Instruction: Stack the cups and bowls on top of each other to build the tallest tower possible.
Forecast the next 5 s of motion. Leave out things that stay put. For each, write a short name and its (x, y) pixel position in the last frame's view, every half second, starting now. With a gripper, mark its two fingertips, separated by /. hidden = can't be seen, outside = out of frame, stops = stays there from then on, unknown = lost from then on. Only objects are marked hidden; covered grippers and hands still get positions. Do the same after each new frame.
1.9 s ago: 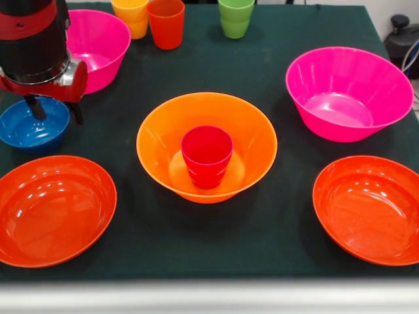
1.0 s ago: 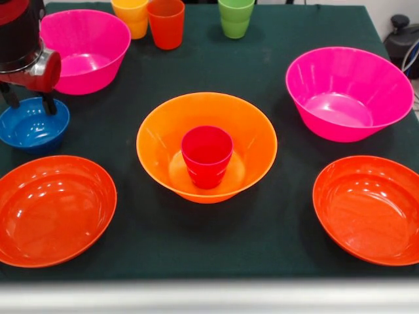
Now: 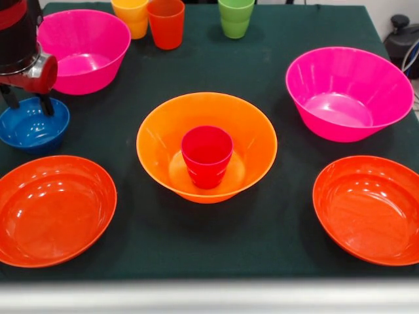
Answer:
small blue bowl: (34, 125) (36, 124) (41, 122) (46, 120) (46, 120) (44, 121) (44, 121) (45, 121) stops
gripper: (50, 115)/(25, 109) (56, 115)/(32, 110) (69, 114)/(46, 109) (74, 115)/(51, 110) (71, 112)/(47, 108) (65, 110)/(41, 105) (71, 115)/(48, 110) (78, 117)/(54, 112) stops

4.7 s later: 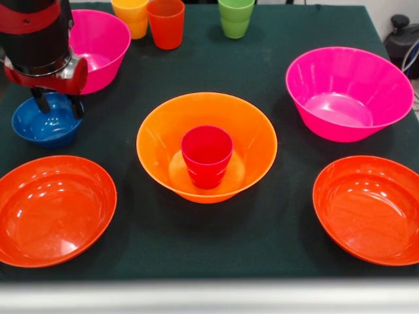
small blue bowl: (47, 120) (47, 120) (47, 120) (47, 120) (47, 120) (38, 121) (26, 120) (14, 105) (4, 97) (2, 106) (18, 113)
gripper: (79, 118)/(55, 113) (80, 119)/(55, 115) (83, 126)/(59, 121) (96, 131)/(72, 127) (103, 133)/(85, 130) (68, 128)/(68, 128) (60, 127)/(60, 127) (46, 109)/(46, 109) (35, 101)/(35, 101) (31, 112)/(31, 112) (51, 125)/(51, 125)

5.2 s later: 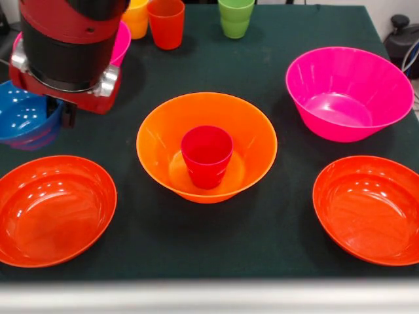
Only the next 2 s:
small blue bowl: (26, 113) (65, 113) (111, 100) (126, 100) (132, 109)
gripper: (70, 126)/(70, 126) (113, 126)/(113, 126) (155, 114)/(155, 114) (168, 117)/(168, 117) (174, 128)/(174, 128)

